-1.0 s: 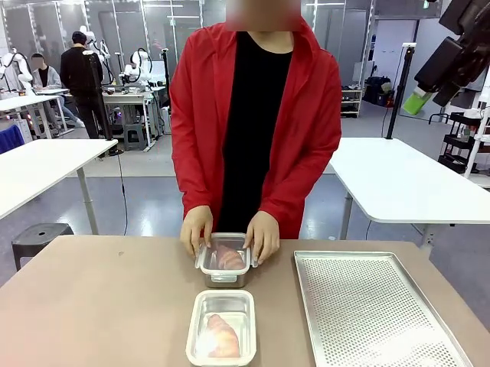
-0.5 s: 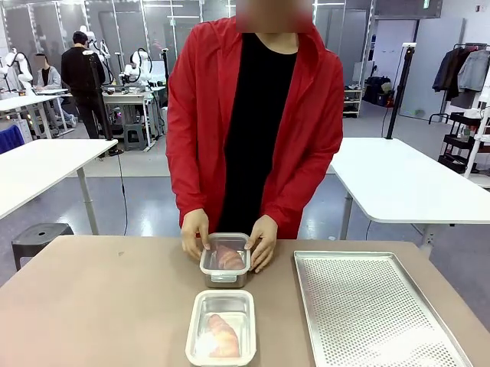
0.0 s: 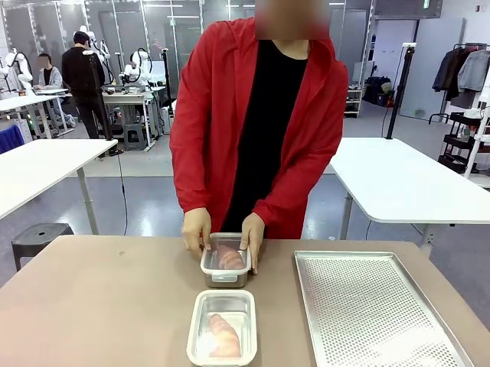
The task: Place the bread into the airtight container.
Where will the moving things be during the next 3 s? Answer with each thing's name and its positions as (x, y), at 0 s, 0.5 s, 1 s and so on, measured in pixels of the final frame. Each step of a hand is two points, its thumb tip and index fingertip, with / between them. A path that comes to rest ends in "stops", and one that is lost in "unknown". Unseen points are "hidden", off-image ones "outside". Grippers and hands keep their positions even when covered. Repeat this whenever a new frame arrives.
human hand on the left: (208, 248)/(201, 258) (221, 261)/(220, 280) (199, 252)/(197, 267) (177, 244)/(173, 254) (155, 236)/(150, 242) (197, 235)/(192, 241) (186, 234)/(182, 240)
human hand on the right: (243, 248)/(253, 267) (224, 236)/(223, 243) (243, 231)/(243, 235) (263, 226)/(264, 227) (282, 221)/(285, 219) (247, 233)/(251, 239) (292, 236)/(296, 241)

